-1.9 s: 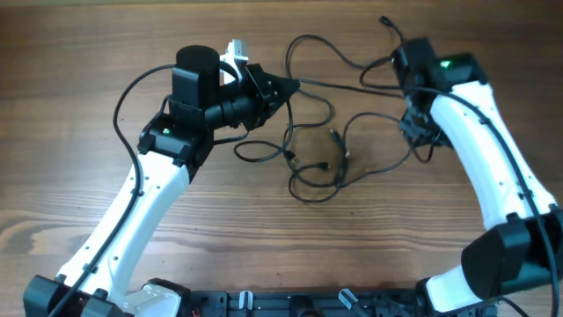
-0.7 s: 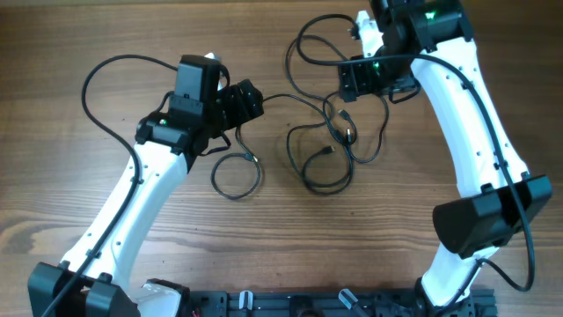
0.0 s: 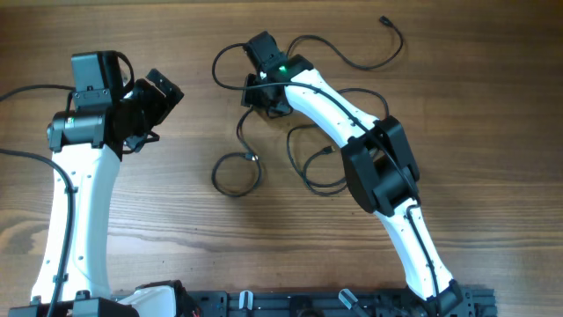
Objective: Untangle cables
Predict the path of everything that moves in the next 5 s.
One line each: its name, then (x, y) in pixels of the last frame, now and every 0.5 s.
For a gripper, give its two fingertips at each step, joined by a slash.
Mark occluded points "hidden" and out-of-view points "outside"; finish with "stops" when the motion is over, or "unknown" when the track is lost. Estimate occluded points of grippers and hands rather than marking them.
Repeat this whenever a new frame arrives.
black USB cable: (271, 144) (277, 130) (286, 107) (291, 96) (311, 91) (367, 78) (365, 72) (372, 76) (411, 75) (548, 55) (528, 66)
black USB cable: (345, 144) (341, 143) (330, 140) (325, 138) (330, 142) (337, 150) (328, 143) (327, 146) (318, 143) (286, 129) (291, 132)
robot's left gripper: (149, 125)/(177, 90) (149, 125)/(177, 90) (149, 125)/(177, 90) (149, 125)/(177, 90) (149, 125)/(177, 91) (149, 125)/(177, 91) (149, 125)/(177, 90) (291, 113)/(310, 115) (339, 110)/(341, 111) (260, 104)/(260, 104) (279, 112)/(279, 112)
robot's right gripper: (245, 99)/(264, 104) (257, 97)/(258, 97) (327, 11)/(328, 11) (310, 87)/(334, 73) (309, 47)/(309, 47) outside outside outside outside outside outside

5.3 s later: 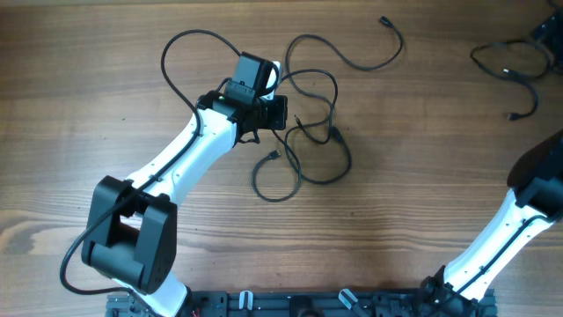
long black cable: (333, 99) (333, 99) (333, 99) (333, 99) (333, 99) (333, 99) (333, 99) (332, 99) (349, 98) (438, 90) hidden
black USB cable: (295, 134) (281, 130) (281, 129) (276, 137) (396, 75) (530, 111) (528, 126) stops
robot's left gripper: (279, 112)/(279, 112) (258, 88)/(297, 82) (134, 142)/(162, 106) (134, 143)/(162, 108) (134, 143)/(162, 108) (134, 143)/(162, 108) (138, 145)/(166, 110) (143, 142)/(170, 106) stops
robot's right gripper: (538, 31)/outside (387, 23)/(420, 35) (271, 81)/(298, 73) (228, 127)/(240, 124) outside outside outside (336, 62)/(366, 64) (293, 106)/(306, 107) outside outside

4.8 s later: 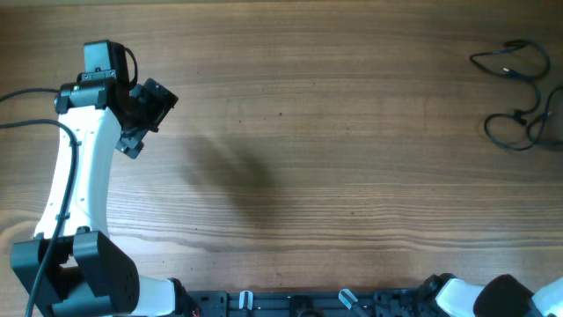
long black cable: hidden (537, 167) (538, 154) stops
robot's left gripper: (143, 142)/(170, 106) (143, 142)/(170, 106) (143, 142)/(170, 106) (143, 142)/(170, 106) (143, 142)/(170, 106) (143, 141)/(170, 106) (143, 141)/(170, 106) (146, 129)/(178, 101) (152, 159)/(198, 160) (158, 168)/(202, 168) (158, 168)/(202, 168)
robot's right gripper: outside outside outside (457, 79)/(508, 80) (405, 131)/(463, 113) (395, 165)/(442, 158) stops

